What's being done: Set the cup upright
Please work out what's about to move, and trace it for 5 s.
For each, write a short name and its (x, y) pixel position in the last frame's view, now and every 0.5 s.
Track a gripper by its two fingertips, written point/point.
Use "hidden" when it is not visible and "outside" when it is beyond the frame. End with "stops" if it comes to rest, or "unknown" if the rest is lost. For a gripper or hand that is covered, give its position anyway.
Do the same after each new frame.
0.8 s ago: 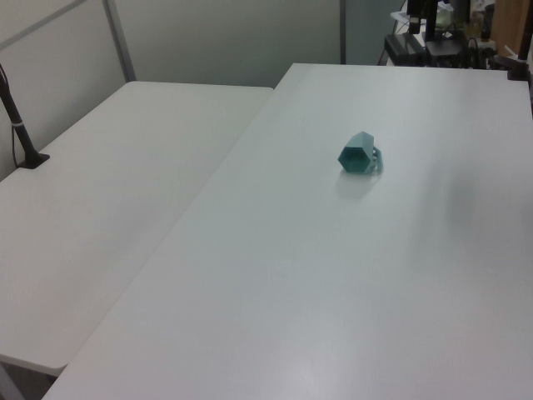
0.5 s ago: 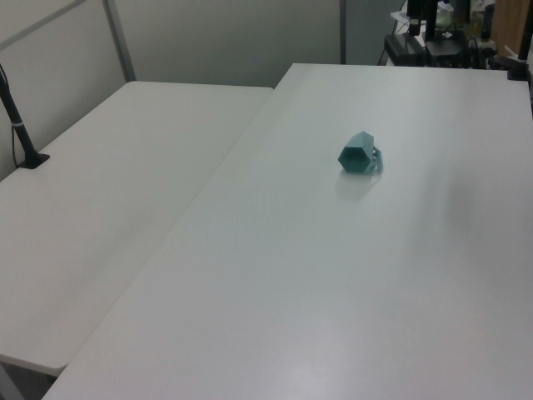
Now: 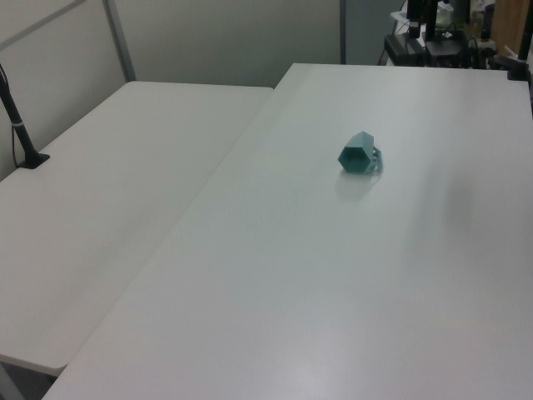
gripper: (424, 21)/(416, 35) (408, 27)/(398, 43) (387, 59)/(374, 85) (372, 100)/(365, 134) (365, 127)/(365, 162) (366, 135)/(363, 170) (361, 132)/(356, 166) (360, 131)/(354, 164) (357, 139)/(355, 149) (358, 138)/(357, 142) (357, 138)/(357, 143)

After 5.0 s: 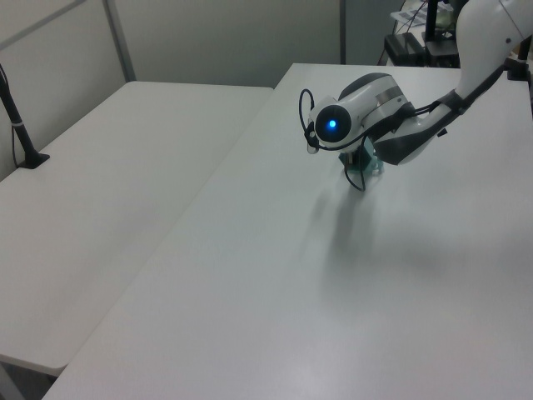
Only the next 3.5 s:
teal hexagonal cup: (361, 154) (357, 144) (359, 139) (366, 134) (366, 149) (365, 170) (364, 177) (364, 177)
gripper: (357, 138)/(357, 143) (358, 136)/(358, 140) (358, 114)/(357, 116) (375, 110)/(375, 111) (371, 135)/(370, 135) (370, 153)/(370, 154) (370, 156)/(365, 161) (385, 127)/(368, 142)

